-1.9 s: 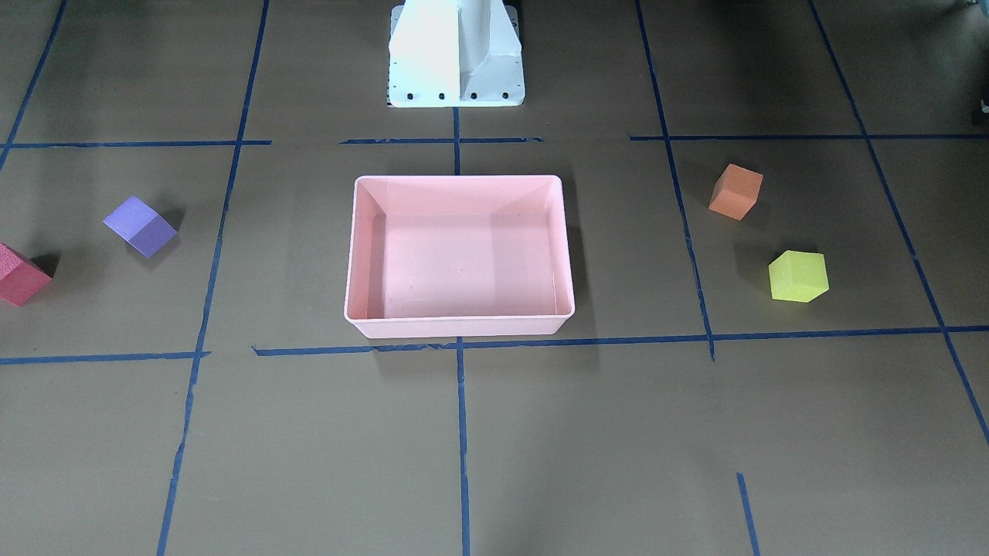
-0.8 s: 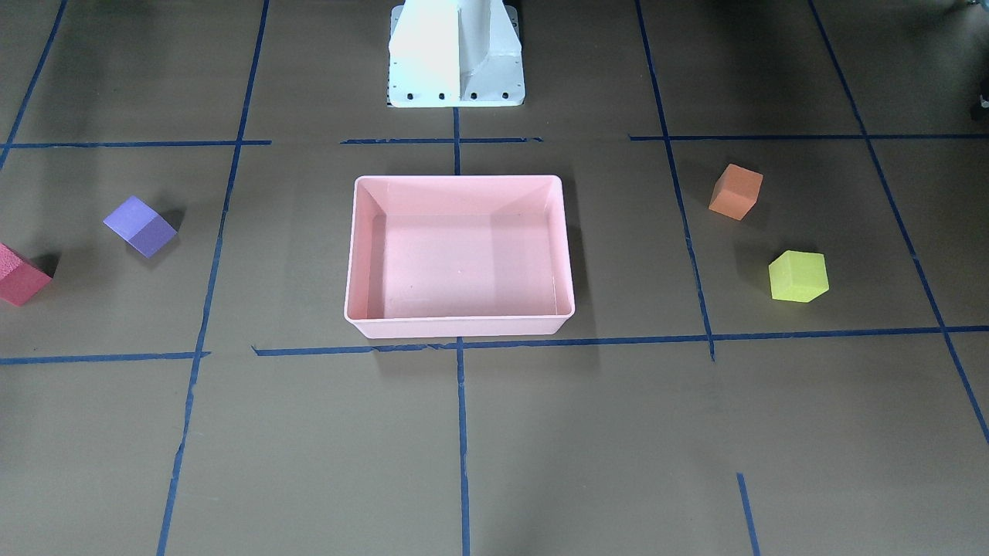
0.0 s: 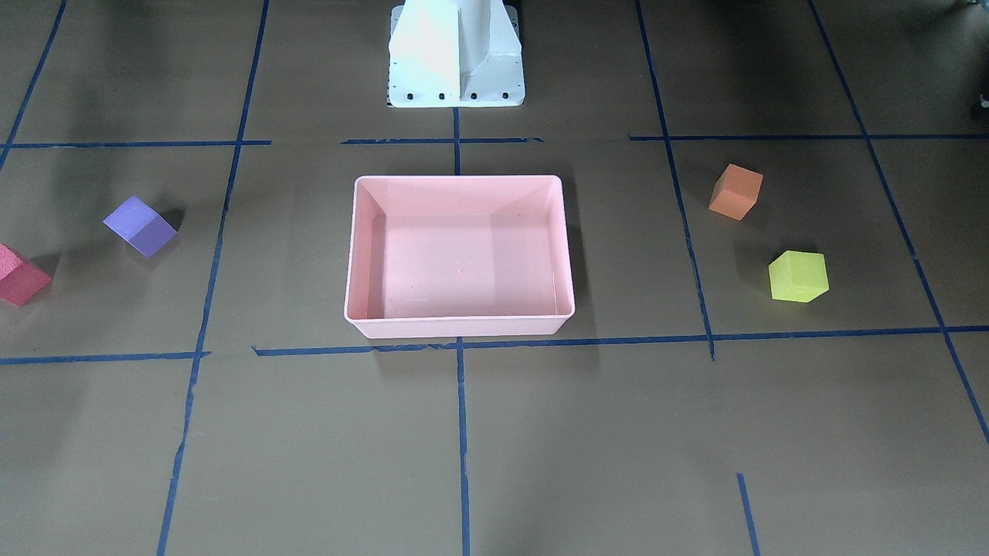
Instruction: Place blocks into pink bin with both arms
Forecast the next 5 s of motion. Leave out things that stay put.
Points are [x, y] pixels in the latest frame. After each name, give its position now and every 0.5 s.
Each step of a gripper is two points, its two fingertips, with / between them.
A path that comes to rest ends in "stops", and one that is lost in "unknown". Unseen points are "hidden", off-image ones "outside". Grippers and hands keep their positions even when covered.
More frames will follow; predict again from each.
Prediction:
red block: [17, 275] [18, 276] [18, 276] [23, 280] [95, 263] [210, 234] [325, 204] [389, 201] [414, 219] [438, 237] [450, 246]
robot's left gripper: outside/[973, 116] outside/[973, 116] outside/[973, 116] outside/[973, 116] outside/[973, 116] outside/[973, 116] outside/[974, 120] outside/[985, 144] outside/[956, 166] [934, 226]/[876, 208] [867, 251]/[813, 241]
robot's right gripper: outside [10, 248]/outside [26, 250]/outside [29, 258]/outside [57, 254]/[19, 276] [176, 230]/[134, 239] [349, 195]/[309, 195] [440, 184]/[401, 182] [446, 192]/[388, 189] [379, 204]/[318, 206] [278, 220]/[212, 231]

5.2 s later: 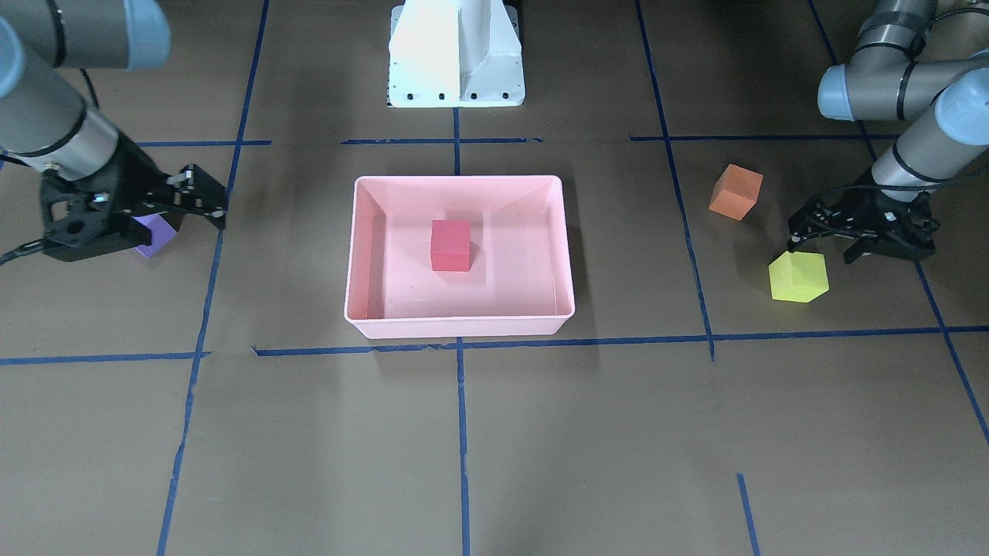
yellow block: [797, 275] [797, 275] [792, 276] [773, 281] [686, 271] [594, 261] [503, 251] [494, 253] stops
robot's left gripper: [843, 262]/[791, 252] [821, 274]/[770, 265] [813, 278]/[765, 270] [781, 283]/[750, 278] [723, 268]/[690, 266] [574, 221]/[540, 219] [547, 203]/[492, 199] stops
robot's right gripper: [223, 223]/[156, 238] [190, 221]/[123, 238] [184, 219]/[117, 236] [157, 205]/[90, 224] [66, 187]/outside [47, 179]/outside [92, 189]/[35, 221] [143, 187]/[92, 219] [153, 190]/[105, 221] [160, 204]/[114, 234] [169, 214]/[135, 233]

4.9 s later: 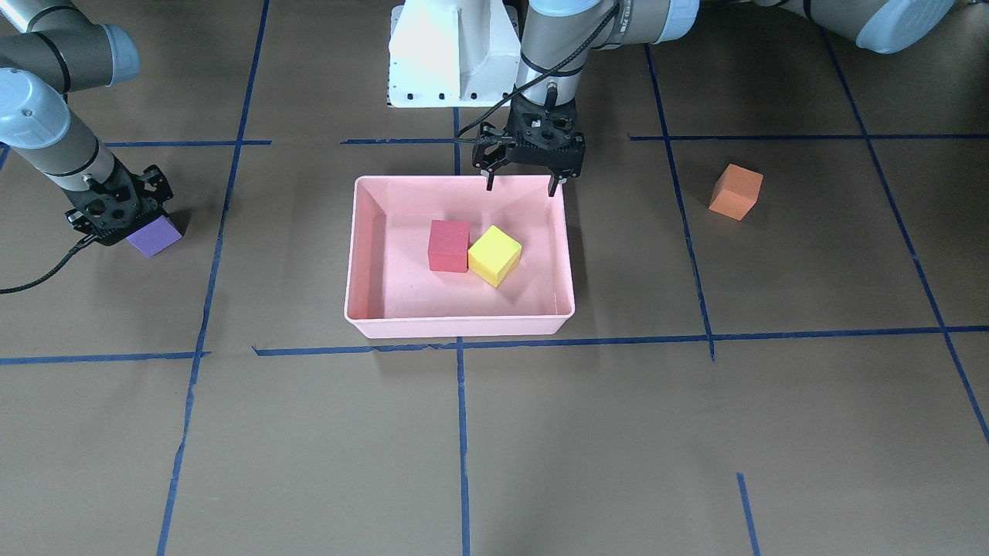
purple block: [148, 229] [185, 230] [266, 215] [347, 200] [376, 263] [388, 292] stops
orange block: [736, 191] [736, 191] [736, 191] [736, 191] [736, 191] [736, 191] [738, 193] [735, 195] [705, 191] [675, 186] [643, 185]
robot's left gripper: [546, 200]/[489, 195] [577, 198]/[521, 190] [653, 192]/[599, 175] [726, 187]/[674, 164] [756, 183]/[706, 158] [766, 200]/[717, 179] [766, 208]/[718, 191] [762, 214]/[722, 201] [740, 203]/[711, 191] [725, 208]/[694, 198] [645, 193]/[609, 186]
robot's right gripper: [165, 213]/[131, 234] [217, 217]/[181, 227] [315, 208]/[279, 208] [392, 193]/[354, 188] [434, 207]/[387, 198] [437, 208]/[378, 197] [433, 209]/[374, 198] [431, 207]/[372, 197] [407, 201]/[347, 197] [338, 213]/[273, 218] [218, 210]/[148, 227]

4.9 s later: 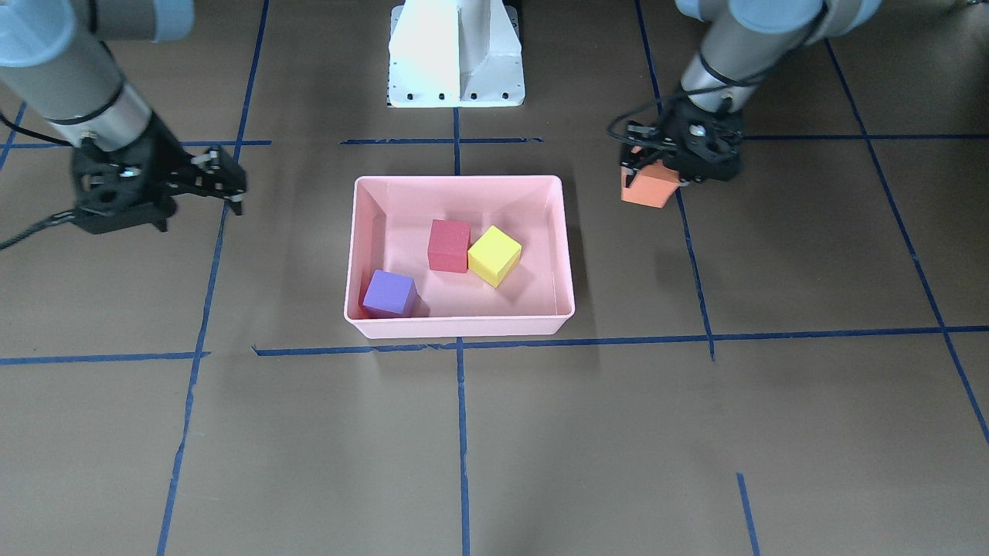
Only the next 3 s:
orange block: [651, 182] [610, 198] [569, 214] [529, 229] stops
robot's left gripper: [664, 198]/[629, 190] [571, 185]/[535, 182] [556, 194]/[499, 191] [629, 205]/[567, 194] [812, 231]/[746, 210] outside/[956, 198] outside
robot's right gripper: [242, 210]/[173, 225] [121, 203]/[49, 225] [59, 192]/outside outside outside outside outside

